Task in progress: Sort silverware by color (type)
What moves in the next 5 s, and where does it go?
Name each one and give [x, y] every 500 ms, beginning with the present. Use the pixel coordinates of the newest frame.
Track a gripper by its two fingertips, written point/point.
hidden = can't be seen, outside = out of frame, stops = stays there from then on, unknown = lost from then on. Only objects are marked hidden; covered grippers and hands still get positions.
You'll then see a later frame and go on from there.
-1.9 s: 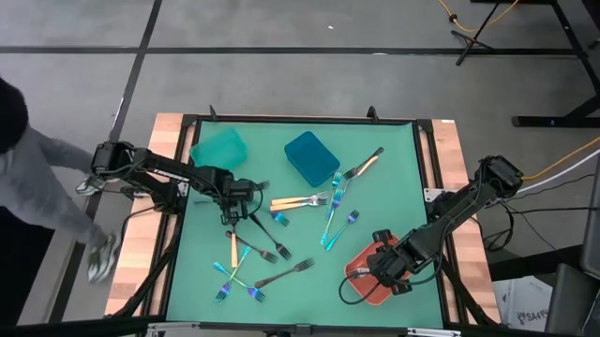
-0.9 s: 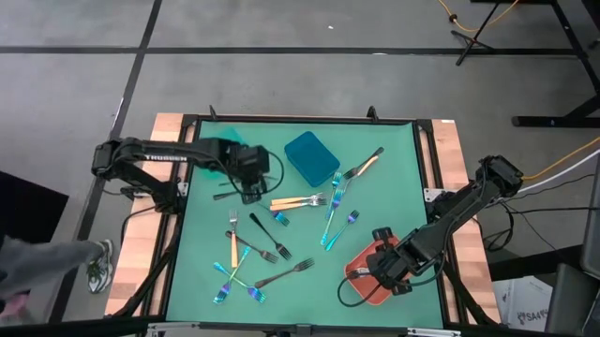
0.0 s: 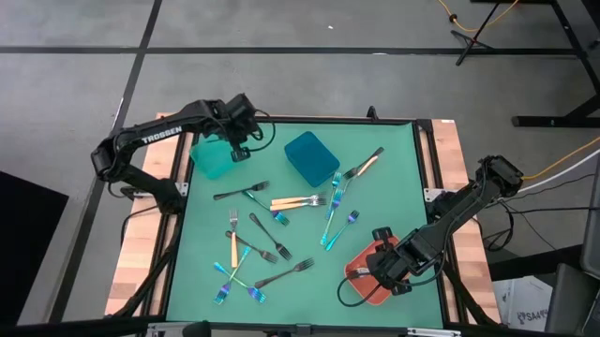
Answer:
black metal fork: [229, 139] [216, 144] [212, 147] [211, 148] [212, 150] stops
robot's left gripper: [245, 137]/[245, 137] [229, 142]/[229, 142] [223, 148]/[223, 148] [224, 146]/[224, 147] [225, 144]/[226, 146] [225, 143]/[227, 147] [226, 144]/[227, 146] [228, 140]/[229, 143] [235, 143]/[237, 146] [251, 171]/[251, 174] [269, 188]/[269, 191]

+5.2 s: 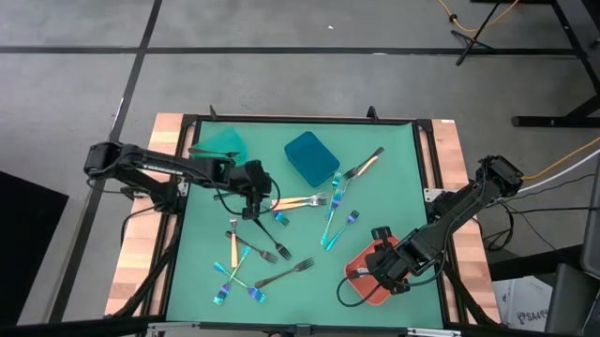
iridescent blue fork: [266, 208] [266, 208] [266, 208] [266, 208] [266, 208] [266, 208] [266, 208] [266, 207] [265, 205] [269, 201] [287, 201]
robot's left gripper: [270, 194]/[270, 197] [268, 201]/[268, 204] [267, 206]/[266, 208] [267, 206]/[266, 209] [267, 206]/[266, 209] [268, 206]/[267, 209] [269, 204]/[268, 208] [271, 203]/[269, 210] [270, 207]/[269, 210] [270, 207]/[270, 207] [297, 209]/[297, 209]
robot's right gripper: [378, 267]/[375, 259] [378, 267]/[375, 259] [378, 267]/[375, 259] [378, 267]/[375, 259] [378, 267]/[375, 259] [378, 267]/[375, 259] [378, 267]/[375, 259] [378, 267]/[375, 259] [378, 267]/[375, 259] [379, 250]/[378, 241] [379, 219]/[379, 210]

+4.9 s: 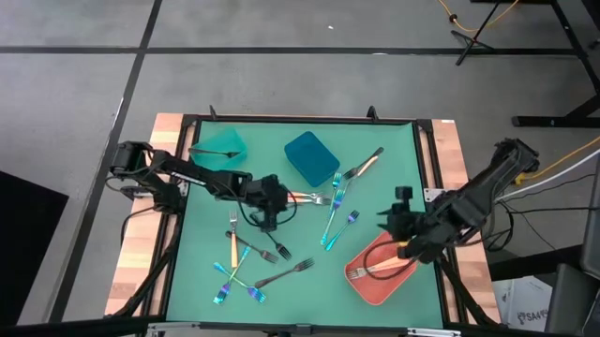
iridescent blue fork: [281, 201] [307, 199] [312, 200] [312, 200] [312, 199] [312, 198] [312, 198] [314, 197] [318, 194] [318, 170] [325, 149]
robot's left gripper: [288, 210]/[288, 210] [316, 196]/[316, 196] [317, 199]/[317, 199] [317, 196]/[317, 196] [317, 196]/[317, 196] [317, 196]/[317, 196] [317, 196]/[317, 197] [317, 197]/[317, 197] [316, 194]/[317, 200] [314, 199]/[315, 207] [313, 200]/[315, 207]
robot's right gripper: [378, 224]/[378, 215] [372, 208]/[373, 198] [340, 214]/[339, 205] [319, 210]/[318, 201] [309, 206]/[309, 197] [307, 206]/[307, 199] [307, 203]/[307, 202] [308, 203]/[308, 203] [312, 203]/[312, 203] [324, 180]/[324, 180] [331, 158]/[331, 158]

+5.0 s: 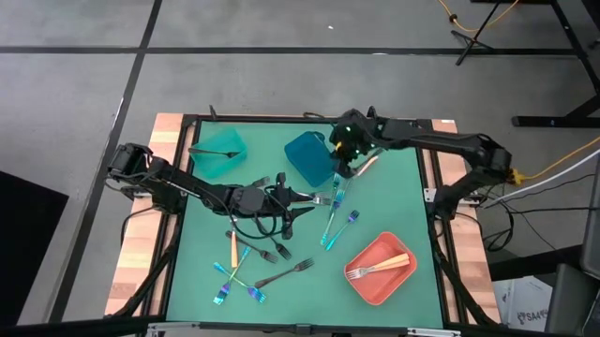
iridescent blue fork: [325, 149] [325, 154] [324, 160] [325, 161] [327, 153] [318, 150] [317, 153] [316, 157] stops
robot's right gripper: [331, 158]/[331, 158] [326, 163]/[326, 163] [334, 174]/[334, 174] [333, 172]/[333, 172] [332, 162]/[332, 162] [320, 164]/[320, 164] [319, 165]/[319, 165] [320, 164]/[320, 164] [318, 165]/[321, 163] [319, 165]/[321, 163] [334, 158]/[336, 156]

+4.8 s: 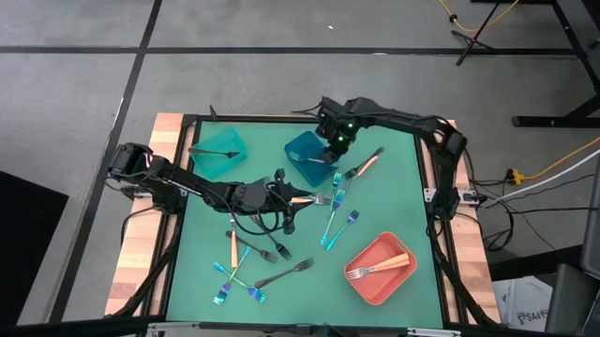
black metal fork: [242, 189] [242, 189] [242, 189] [242, 189] [242, 189] [242, 189] [242, 189] [242, 187] [243, 177] [243, 168] [241, 156]
robot's left gripper: [312, 194]/[314, 201] [311, 186]/[314, 193] [304, 173]/[307, 179] [278, 175]/[281, 180] [253, 178]/[256, 183] [241, 186]/[244, 191] [245, 184]/[248, 189] [242, 188]/[244, 192] [243, 191]/[243, 191] [251, 184]/[252, 184] [242, 151]/[242, 152]
robot's right gripper: [326, 164]/[329, 162] [348, 149]/[350, 146] [375, 150]/[376, 144] [368, 164]/[369, 158] [358, 172]/[360, 167] stops

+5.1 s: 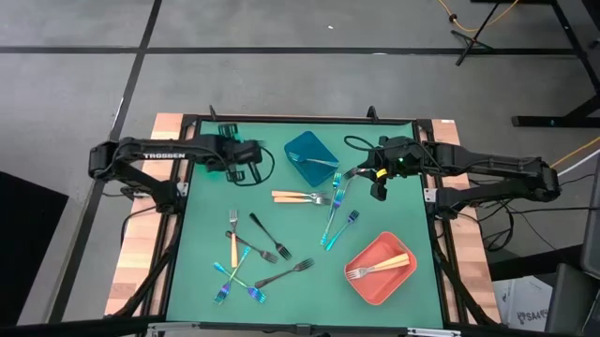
black metal fork: [239, 152] [223, 142] [217, 144] [215, 151] [215, 154] [215, 154] [215, 154] hidden hidden hidden hidden
robot's left gripper: [238, 147]/[238, 148] [216, 139]/[216, 139] [210, 145]/[210, 145] [211, 150]/[211, 150] [212, 150]/[212, 152] [213, 149]/[213, 152] [213, 149]/[213, 151] [221, 137]/[222, 139] [249, 146]/[249, 148] [270, 162]/[271, 164] [272, 169]/[272, 171]
robot's right gripper: [357, 173]/[358, 168] [357, 173]/[358, 168] [357, 173]/[358, 168] [357, 173]/[358, 168] [357, 173]/[358, 168] [357, 173]/[358, 168] [357, 173]/[358, 168] [358, 172]/[359, 167] [365, 160]/[366, 155] [368, 153]/[368, 148] [361, 168]/[360, 163]

